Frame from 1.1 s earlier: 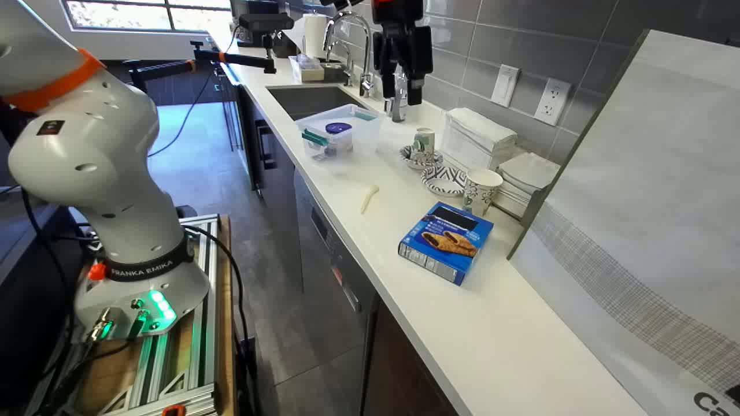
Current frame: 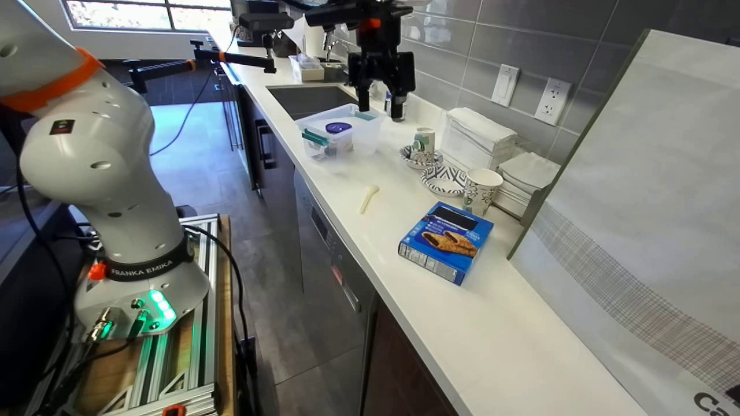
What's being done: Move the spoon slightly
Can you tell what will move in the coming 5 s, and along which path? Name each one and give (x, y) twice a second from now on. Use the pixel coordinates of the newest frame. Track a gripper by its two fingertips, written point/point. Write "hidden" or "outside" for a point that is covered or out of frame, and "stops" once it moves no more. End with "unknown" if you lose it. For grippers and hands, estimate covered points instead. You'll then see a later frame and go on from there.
gripper: (397, 118)/(367, 112) (384, 151)/(350, 149) (388, 174)/(354, 177) (389, 170)/(355, 174) (382, 174)/(350, 177) (383, 188)/(352, 192) (384, 197)/(353, 202) (379, 204)/(362, 206) (378, 204)/(374, 204) stops

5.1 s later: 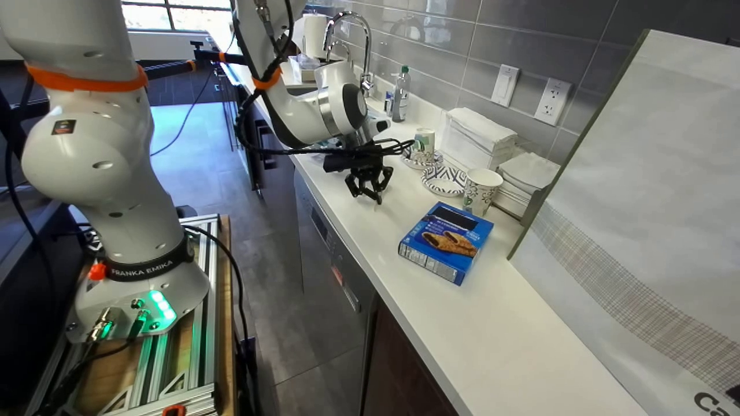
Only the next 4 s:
cream plastic spoon: (377, 198) (381, 196) (384, 193) (386, 190) stops
gripper: (379, 202)/(378, 202) (382, 200)/(381, 200) (384, 198)/(383, 198) (387, 197)/(386, 197) (387, 194)/(386, 193) (370, 184)/(369, 184) (365, 174)/(364, 173) (368, 171)/(354, 161) (376, 169)/(351, 157)

